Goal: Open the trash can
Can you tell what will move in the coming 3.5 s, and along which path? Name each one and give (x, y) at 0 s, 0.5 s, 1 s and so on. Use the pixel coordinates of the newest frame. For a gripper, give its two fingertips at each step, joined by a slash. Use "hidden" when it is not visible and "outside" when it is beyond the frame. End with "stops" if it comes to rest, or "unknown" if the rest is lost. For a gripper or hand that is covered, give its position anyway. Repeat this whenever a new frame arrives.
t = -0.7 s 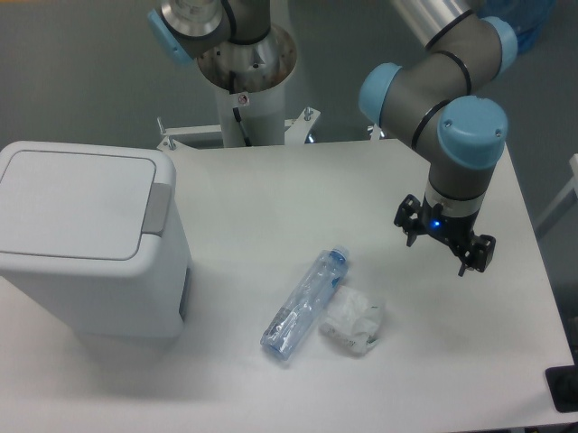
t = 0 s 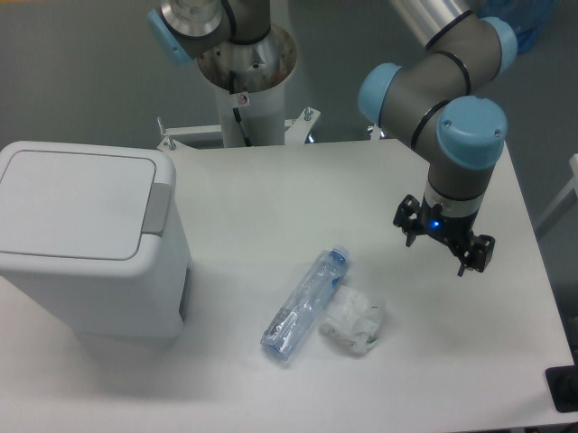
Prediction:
white trash can lid: (76, 204) (76, 204) (76, 204) (76, 204) (76, 204) (53, 190) (31, 176) (8, 162)
gripper: (462, 269)/(414, 243) (441, 267)/(390, 246) (381, 284)/(324, 266) (309, 265)/(244, 239) (240, 246)/(179, 216) (225, 247)/(166, 216) stops

